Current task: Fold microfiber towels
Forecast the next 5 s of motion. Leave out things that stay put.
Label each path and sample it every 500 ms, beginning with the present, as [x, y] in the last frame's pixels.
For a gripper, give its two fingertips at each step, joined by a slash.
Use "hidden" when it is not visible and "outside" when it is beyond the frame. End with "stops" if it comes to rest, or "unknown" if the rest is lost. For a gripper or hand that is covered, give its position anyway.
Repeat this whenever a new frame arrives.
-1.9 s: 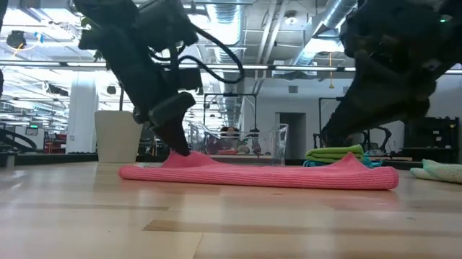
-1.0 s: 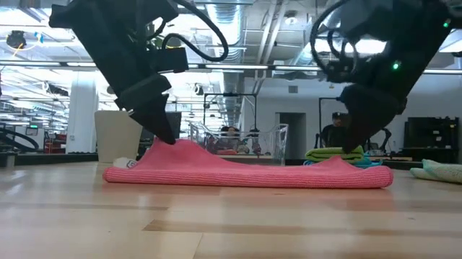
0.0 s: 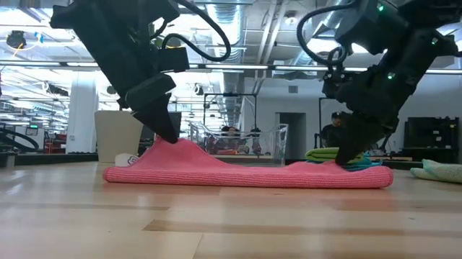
pink microfiber towel: [244, 171] [246, 173] [248, 175] [248, 175] [248, 175] [248, 175] [248, 175] [248, 175] [246, 172] [240, 171] [232, 172]
robot's left gripper: [174, 141]/[174, 141] [172, 141]/[174, 145] [166, 153]/[167, 156] [164, 164]/[165, 168] [170, 153]/[170, 153] [153, 153]/[158, 152] [147, 158]/[159, 151] [157, 166]/[171, 157] [166, 161]/[169, 159] [159, 139]/[159, 139] [140, 156]/[140, 156]

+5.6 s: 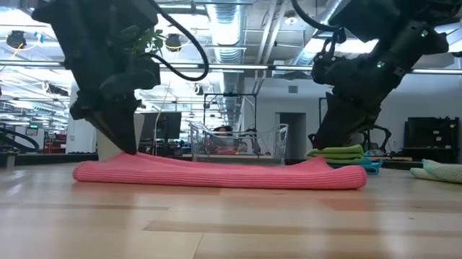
pink microfiber towel: [221, 173] [204, 173] [193, 172] [191, 171] [190, 171] [188, 172] [186, 172] stops
robot's left gripper: [130, 154]/[130, 154] [125, 147]/[125, 147] [113, 143]/[113, 143] [111, 144]/[111, 144] [108, 146]/[108, 146] [101, 149]/[101, 149] stops
robot's right gripper: [315, 146]/[318, 148] [311, 144]/[315, 147] [305, 163]/[306, 162] [293, 163]/[293, 163] [291, 162]/[291, 162] [291, 181]/[292, 181] [283, 160]/[284, 160] [284, 167]/[284, 167] [275, 155]/[275, 156] [282, 163]/[282, 163] [290, 171]/[290, 170]

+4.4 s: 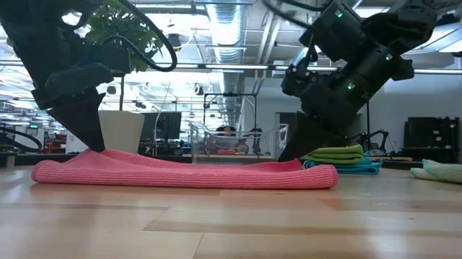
pink microfiber towel: [183, 173] [183, 173] [178, 171] [171, 172] [164, 173] [163, 173] [163, 173] [155, 174] [155, 174] [160, 176] [160, 176]
robot's left gripper: [99, 150]/[99, 150] [99, 150]/[99, 150] [101, 141]/[101, 141] [90, 135]/[90, 135] [73, 153]/[73, 153] [76, 155]/[76, 155] [77, 153]/[80, 156] [63, 122]/[66, 125] [97, 157]/[98, 157] [88, 158]/[88, 158] [112, 154]/[112, 154]
robot's right gripper: [281, 163]/[281, 163] [292, 172]/[292, 172] [288, 183]/[288, 183] [289, 182]/[290, 182] [289, 183]/[289, 182] [292, 174]/[293, 173] [266, 138]/[267, 139] [263, 178]/[263, 178] [264, 178]/[264, 177] [267, 167]/[268, 167] [256, 146]/[257, 147]

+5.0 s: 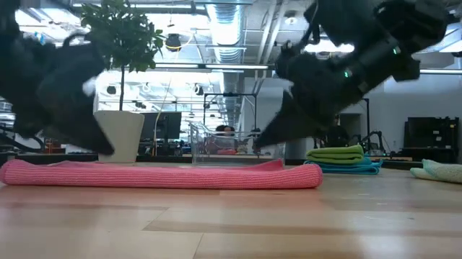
pink microfiber towel: [160, 176] [167, 176] [168, 177] [168, 177] [173, 178] [195, 178] [217, 176] [222, 176] [225, 176] [232, 176] [230, 176]
robot's left gripper: [112, 154]/[112, 154] [113, 178]/[113, 178] [124, 126]/[124, 126] [112, 170]/[112, 170] [120, 194]/[120, 194] [125, 187]/[126, 187] [155, 64]/[155, 64] [141, 123]/[141, 123] [135, 148]/[135, 148] stops
robot's right gripper: [256, 146]/[257, 147] [253, 131]/[254, 132] [265, 194]/[266, 195] [267, 191]/[267, 191] [209, 111]/[209, 112] [220, 189]/[221, 190] [267, 124]/[267, 125] [337, 152]/[331, 150] [353, 174]/[348, 171] [369, 178]/[357, 171] [366, 197]/[363, 194]

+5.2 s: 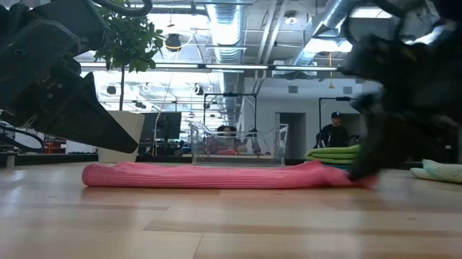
pink microfiber towel: [229, 176] [221, 172] [214, 168] [208, 165] [208, 165] [207, 166] [204, 168] [204, 168] [204, 170] [206, 173] [207, 175]
robot's left gripper: [134, 149]/[134, 149] [135, 148]/[135, 148] [135, 160]/[135, 160] [163, 174]/[163, 174] [183, 188]/[183, 188] [200, 186]/[200, 186] [195, 157]/[195, 157] [164, 108]/[164, 108] [204, 84]/[204, 84] [188, 151]/[188, 151] [151, 155]/[151, 155]
robot's right gripper: [349, 177]/[348, 176] [260, 111]/[260, 111] [232, 128]/[231, 128] [227, 111]/[227, 111] [192, 111]/[192, 111] [185, 121]/[185, 121] [178, 117]/[178, 118] [186, 78]/[185, 85] [237, 135]/[232, 136] [242, 175]/[238, 173] [238, 143]/[234, 144]

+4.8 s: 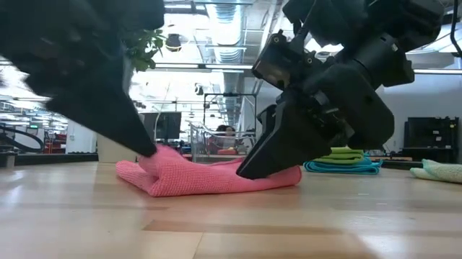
pink microfiber towel: [206, 175] [207, 175] [208, 175] [210, 176] [209, 177] [205, 177] [205, 177] [205, 177] [199, 178] [185, 179] [170, 181]
robot's left gripper: [157, 153]/[157, 153] [168, 104]/[168, 104] [184, 138]/[184, 138] [157, 189]/[157, 189] [138, 194]/[138, 194] [131, 195]/[131, 195] [132, 194]/[132, 194] [133, 192]/[133, 192] [139, 117]/[139, 117] [137, 188]/[137, 188] [100, 181]/[100, 181]
robot's right gripper: [245, 178]/[240, 175] [233, 153]/[232, 151] [232, 176]/[231, 173] [229, 148]/[229, 147] [223, 127]/[224, 128] [225, 114]/[225, 116] [151, 119]/[151, 120] [126, 190]/[128, 188] [128, 195]/[129, 193] [127, 193]/[129, 191] [155, 110]/[155, 111]

